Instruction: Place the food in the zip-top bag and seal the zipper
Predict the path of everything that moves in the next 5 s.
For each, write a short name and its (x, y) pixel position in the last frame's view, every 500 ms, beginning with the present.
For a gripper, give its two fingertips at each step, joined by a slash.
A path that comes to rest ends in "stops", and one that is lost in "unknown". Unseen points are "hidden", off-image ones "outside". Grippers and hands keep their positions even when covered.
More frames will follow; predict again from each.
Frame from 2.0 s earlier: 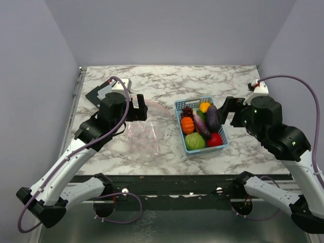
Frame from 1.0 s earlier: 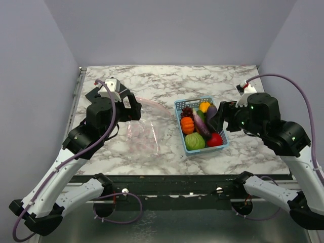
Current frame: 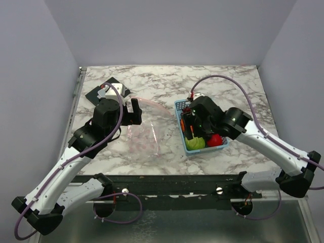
blue plastic basket: (201, 126) (201, 126) (201, 126) (201, 126) (205, 123) (210, 120) (212, 118) stops
plump dark purple eggplant: hidden hidden hidden (213, 118) (217, 116) (221, 113) (223, 112) (223, 112) (223, 112) hidden hidden
green cabbage: (194, 141) (194, 141) (194, 141) (194, 141) (198, 138) (202, 134) (204, 132) stops
small orange pumpkin: (187, 125) hidden hidden hidden hidden hidden hidden (198, 116) stops
red tomato: (214, 140) (214, 140) (214, 140) (214, 140) (218, 137) (221, 134) (223, 132) stops
yellow bell pepper: hidden (205, 108) (205, 108) (205, 108) (210, 106) (215, 104) (218, 103) hidden hidden hidden hidden
slender light purple eggplant: (201, 125) (201, 125) (201, 125) (201, 125) (206, 122) (210, 119) (212, 117) stops
dark red grapes: (187, 112) hidden hidden (187, 112) (192, 109) (196, 106) (198, 105) hidden (198, 105) stops
robot's left gripper: (121, 109)/(141, 110) (121, 111)/(141, 113) (122, 114)/(141, 116) (123, 116)/(142, 118) (123, 116)/(142, 118) (123, 116)/(142, 118) (124, 116)/(143, 119) (124, 116)/(143, 119) (123, 118)/(142, 120) (122, 119)/(141, 121) (124, 120)/(142, 123)
robot's right gripper: (186, 133)/(198, 129) (182, 132)/(191, 130) (179, 134)/(185, 133) (180, 135)/(185, 134) (183, 134)/(184, 134) (190, 127)/(190, 127) (188, 120)/(194, 119) (174, 100)/(188, 98) (158, 99)/(174, 95) (153, 100)/(165, 93) (150, 101)/(159, 95)

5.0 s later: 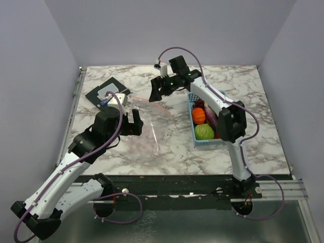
clear zip-top bag: (146, 128) (146, 128) (146, 128) (145, 130) (143, 136) (144, 134) (152, 110) (155, 99) (156, 99) (156, 108) (151, 116)
robot's left gripper: (124, 120)/(142, 123) (127, 119)/(145, 121) (127, 120)/(145, 122) (127, 120)/(145, 122) (127, 120)/(145, 121) (125, 116)/(143, 118) (123, 109)/(142, 109) (124, 110)/(142, 109) (123, 108)/(142, 104) (129, 109)/(146, 103) (135, 107)/(150, 101)
robot's right gripper: (150, 101)/(158, 95) (150, 101)/(157, 97) (150, 104)/(154, 102) (152, 109)/(154, 108) (155, 110)/(155, 110) (157, 107)/(157, 107) (159, 92)/(159, 92) (156, 81)/(156, 81) (155, 98)/(155, 98) (156, 105)/(156, 105) (153, 110)/(153, 110)

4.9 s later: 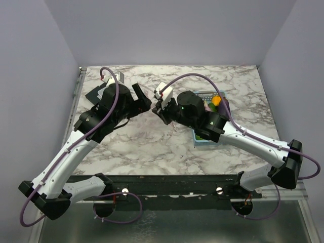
clear zip-top bag: (152, 115) (150, 119) (151, 121) (152, 123) (153, 123) (154, 123) (155, 123) (157, 118) (157, 112) (155, 107) (151, 101)
robot's left gripper: (134, 107)/(150, 101) (139, 106)/(149, 102) (147, 105)/(147, 105) (145, 107)/(145, 107) (147, 109)/(147, 109) (147, 110)/(147, 110) (146, 113)/(148, 112) (145, 113)/(151, 112) (146, 110)/(152, 109) (148, 111)/(151, 110) (145, 102)/(145, 102)
robot's right gripper: (153, 110)/(153, 110) (152, 109)/(152, 109) (149, 113)/(149, 113) (153, 111)/(158, 105) (154, 107)/(163, 99) (155, 115)/(161, 110) (160, 110)/(160, 110) (160, 102)/(160, 102) (161, 96)/(161, 96) (160, 95)/(160, 95) (163, 94)/(163, 94)

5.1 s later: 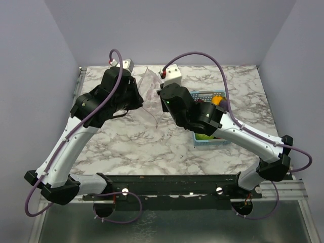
clear zip-top bag: (150, 99) (138, 116) (136, 120) (134, 120) (132, 118) stops
plump dark purple eggplant: (223, 112) (223, 112) (223, 112) (223, 112) (223, 112) (223, 112) (223, 112) (223, 112) (223, 112) (223, 105) (223, 98)
robot's left gripper: (142, 100)/(142, 100) (134, 103)/(134, 103) (133, 109)/(133, 109) (134, 114)/(134, 114) stops
robot's right gripper: (165, 93)/(165, 93) (174, 105)/(174, 105) (169, 111)/(169, 111) (161, 113)/(170, 111) (172, 102)/(187, 99) (201, 98)/(219, 97) (217, 106)/(235, 108) (216, 111)/(233, 114) (217, 112)/(231, 115) (220, 111)/(230, 114) (221, 103)/(232, 106)

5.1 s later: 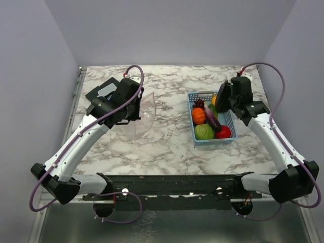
clear zip-top bag: (132, 117) (132, 116) (134, 115) (136, 114) (139, 113) (140, 115) (140, 118) (140, 121) (142, 121) (148, 117) (152, 116)
plump dark purple eggplant: (223, 97) (202, 93) (179, 95) (162, 100) (159, 103) (160, 108) (161, 114) (163, 120) (163, 121) (158, 119) (150, 123)
robot's left gripper: (136, 114)/(136, 114) (138, 112)/(138, 112) (140, 112)/(140, 112) (144, 111)/(144, 111) (150, 108)/(150, 108) (153, 106)/(153, 106) (152, 105)/(152, 105) (153, 106)/(153, 106) (154, 106)/(154, 106) stops
robot's right gripper: (221, 99)/(231, 102) (200, 97)/(208, 96) (181, 101)/(187, 99) (164, 106)/(170, 103) (159, 106)/(166, 104) (160, 113)/(169, 111) (164, 119)/(174, 118) (162, 123)/(171, 123) (163, 127)/(172, 126) (157, 120)/(167, 121) (155, 119)/(169, 121)

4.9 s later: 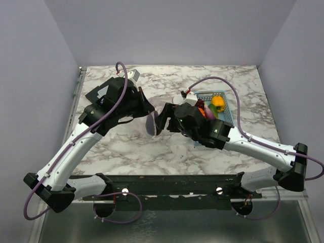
plump dark purple eggplant: (152, 123) (145, 123) stops
green cabbage: hidden hidden (204, 132) (204, 132) (204, 132) (204, 132) (205, 129) (206, 126) (208, 120) (201, 106) (189, 105)
small orange pumpkin: (198, 116) hidden hidden (198, 116) (198, 116) (198, 116) (198, 114) (198, 112) (198, 113) (199, 132) (201, 133)
yellow bell pepper: (218, 103) (218, 103) (218, 103) (218, 103) (218, 103) (218, 103) (218, 103) (218, 103) (218, 103) (214, 120) (214, 121)
slender light purple eggplant: (212, 117) (212, 117) hidden hidden hidden (212, 117) (211, 117) (210, 116) (208, 121) (208, 126) (208, 126)
dark red grapes: (198, 105) (198, 105) hidden (198, 105) (198, 105) (198, 105) (198, 105) (198, 104) (200, 104) (197, 120) (198, 121)
robot's right gripper: (155, 119)/(169, 121) (158, 119)/(172, 120) (175, 116)/(190, 116) (197, 114)/(215, 114) (201, 123)/(218, 124) (200, 129)/(216, 131) (198, 130)/(215, 134) (205, 131)/(208, 131) (209, 119)/(212, 120) (203, 107)/(207, 106) (193, 105)/(195, 104)

